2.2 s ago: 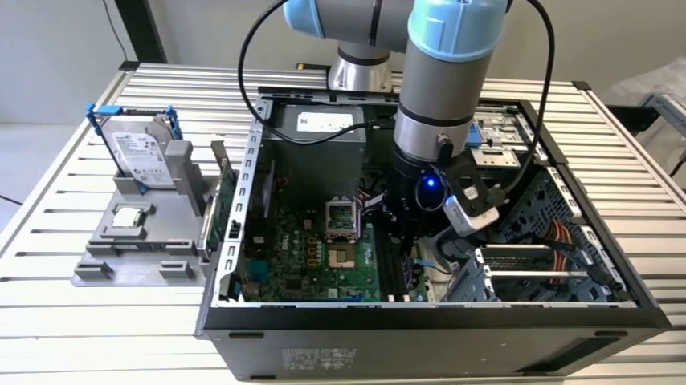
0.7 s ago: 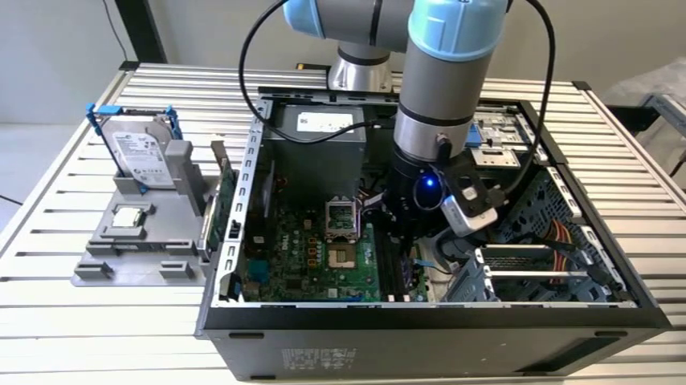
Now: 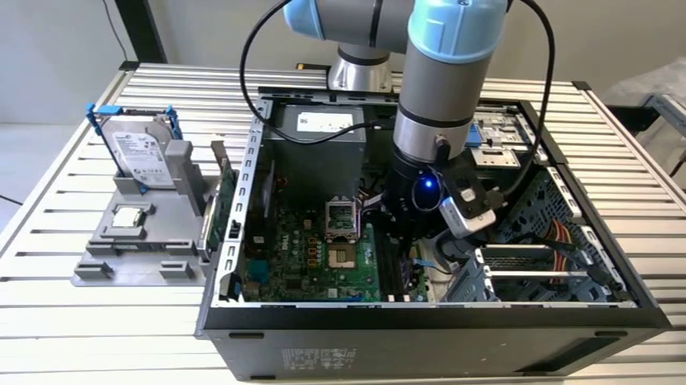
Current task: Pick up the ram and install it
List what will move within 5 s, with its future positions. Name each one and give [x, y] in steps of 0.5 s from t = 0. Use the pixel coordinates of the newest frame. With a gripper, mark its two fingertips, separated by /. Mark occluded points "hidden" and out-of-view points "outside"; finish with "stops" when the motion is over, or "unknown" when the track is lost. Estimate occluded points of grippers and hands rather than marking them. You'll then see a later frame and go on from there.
gripper: [402, 252]/[402, 252] [402, 253]/[402, 253] [433, 247]/[373, 246] [437, 239]/[375, 237] [441, 232]/[377, 231] [407, 238]/[407, 238] [408, 238]/[408, 238] [407, 238]/[407, 238] [407, 238]/[407, 238] [408, 238]/[408, 238] [406, 231]/[406, 231]

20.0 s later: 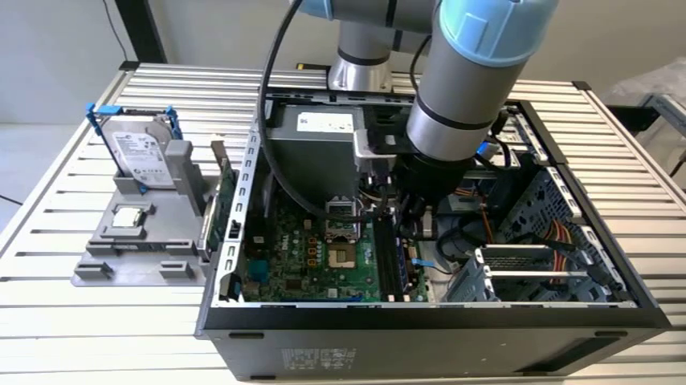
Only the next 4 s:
gripper: [401, 234]/[401, 234] [401, 234]/[401, 234] [402, 243]/[402, 243] [402, 246]/[402, 246] [401, 249]/[401, 249] [401, 251]/[401, 251] [403, 244]/[403, 244] [406, 237]/[406, 237] [407, 235]/[407, 235]

